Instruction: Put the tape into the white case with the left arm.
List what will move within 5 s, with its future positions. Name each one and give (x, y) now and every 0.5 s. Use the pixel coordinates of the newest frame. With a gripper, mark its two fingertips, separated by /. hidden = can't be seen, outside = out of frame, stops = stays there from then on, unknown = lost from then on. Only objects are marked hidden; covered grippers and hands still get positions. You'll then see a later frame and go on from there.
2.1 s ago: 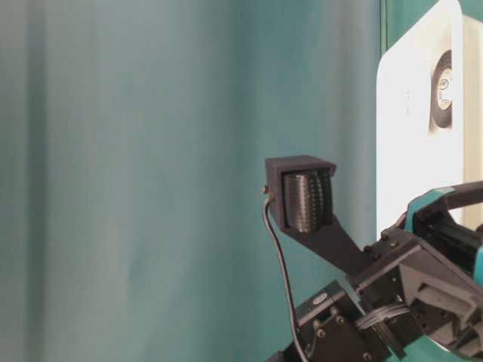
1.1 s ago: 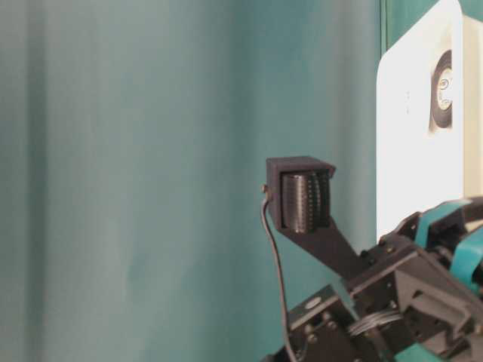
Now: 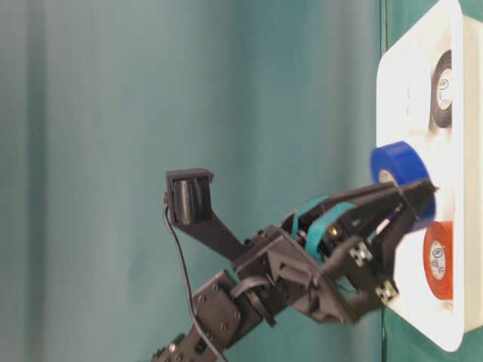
blue tape roll: (403, 186) (384, 179) (377, 177) (416, 179) (425, 175) stops
robot's left gripper: (407, 182)/(421, 184) (388, 172)/(400, 172) (381, 171)/(392, 169) (373, 173)/(404, 169) (370, 182)/(409, 177) (346, 211)/(390, 222) (375, 271)/(423, 302) (367, 292)/(413, 333) (345, 351)/outside outside outside

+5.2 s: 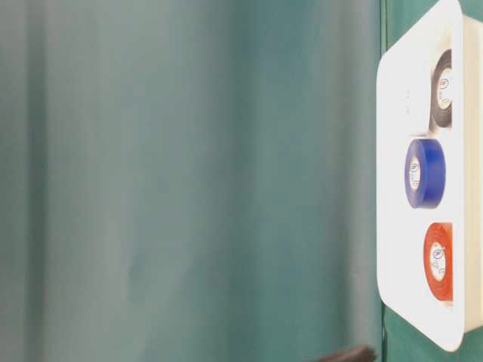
robot's left gripper: (361, 353)/outside (404, 249)/(466, 299) (456, 179)/outside outside outside outside outside outside outside outside (445, 154)/(462, 158)

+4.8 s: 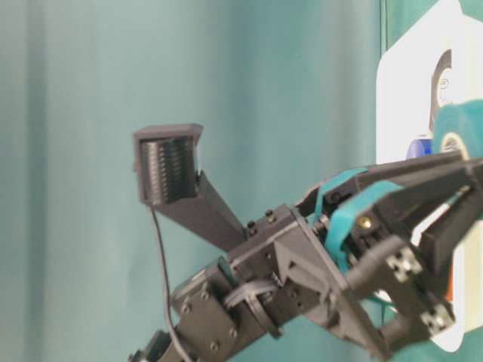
teal tape roll: (469, 157) (423, 164) (395, 178) (396, 176) (425, 174) (448, 172) stops
robot's left gripper: (475, 154)/outside (422, 158)/(437, 162) (395, 171)/(407, 172) (394, 170)/(409, 172) (391, 168)/(440, 172) (374, 189)/(425, 206) (336, 261)/(378, 291) (312, 324)/outside (301, 359)/outside outside outside

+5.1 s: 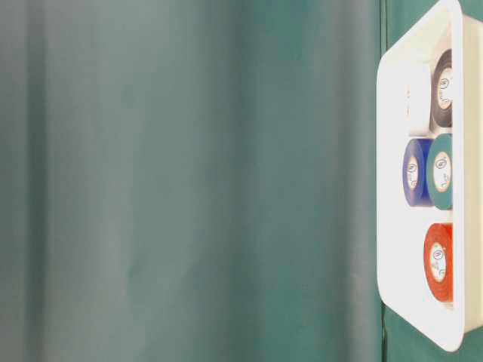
yellow tape roll: hidden hidden hidden hidden hidden hidden hidden hidden hidden (432, 314) (364, 257)
robot's left gripper: outside outside outside outside outside outside outside outside outside (392, 306)/(402, 312) (334, 259)/(339, 256)

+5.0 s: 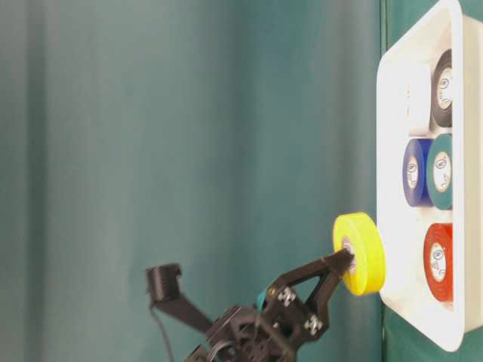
yellow tape roll: (359, 253) (371, 249) (414, 253) (421, 253) stops
robot's left gripper: (335, 258)/(340, 255) (350, 255)/(355, 250) (349, 262)/(363, 249) (327, 283)/(347, 267) (304, 314)/(327, 327) outside outside outside outside outside outside

